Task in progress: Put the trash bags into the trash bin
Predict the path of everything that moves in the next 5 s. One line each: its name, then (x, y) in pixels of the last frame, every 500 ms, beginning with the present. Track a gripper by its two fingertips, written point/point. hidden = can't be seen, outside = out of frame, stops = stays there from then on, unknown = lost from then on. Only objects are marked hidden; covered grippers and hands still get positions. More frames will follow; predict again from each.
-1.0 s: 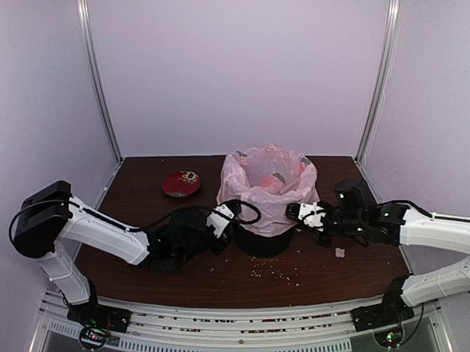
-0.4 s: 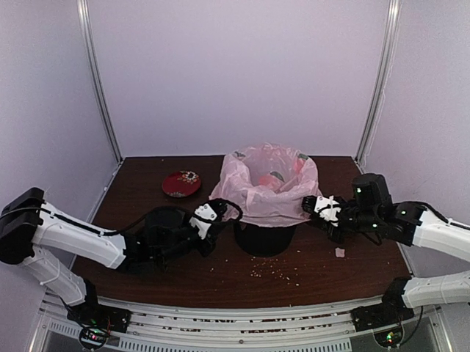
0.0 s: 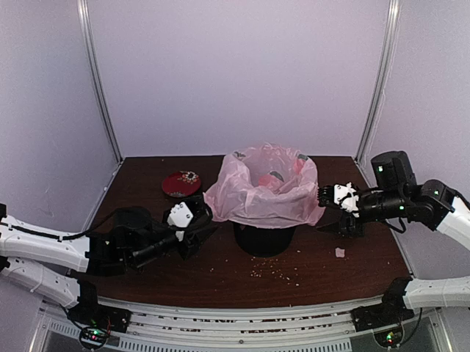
robot's left gripper: (205, 212)/(216, 227) (190, 199)/(210, 213) (187, 192)/(205, 193) (208, 203)/(216, 203) (212, 198)/(212, 198) (215, 196)/(215, 196) (213, 194)/(213, 194) (204, 190)/(204, 190) (202, 190)/(202, 190) (201, 191)/(201, 191) (201, 187)/(201, 187)
robot's right gripper: (318, 228)/(319, 205) (262, 145)/(262, 145) (250, 190)/(250, 190) (253, 183)/(253, 183) (265, 192)/(265, 192) (268, 212)/(268, 212) (270, 230)/(270, 230) (273, 232)/(273, 232) (269, 222)/(268, 222) (266, 210)/(265, 208) (261, 168)/(261, 164)

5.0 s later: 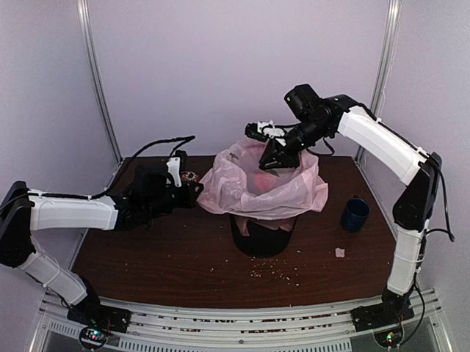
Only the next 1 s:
robot's left gripper: (201, 187)/(201, 187) (202, 182)/(202, 182) (170, 167)/(196, 172)
robot's right gripper: (261, 168)/(261, 164) (259, 149)/(261, 140) (327, 123)/(348, 116)

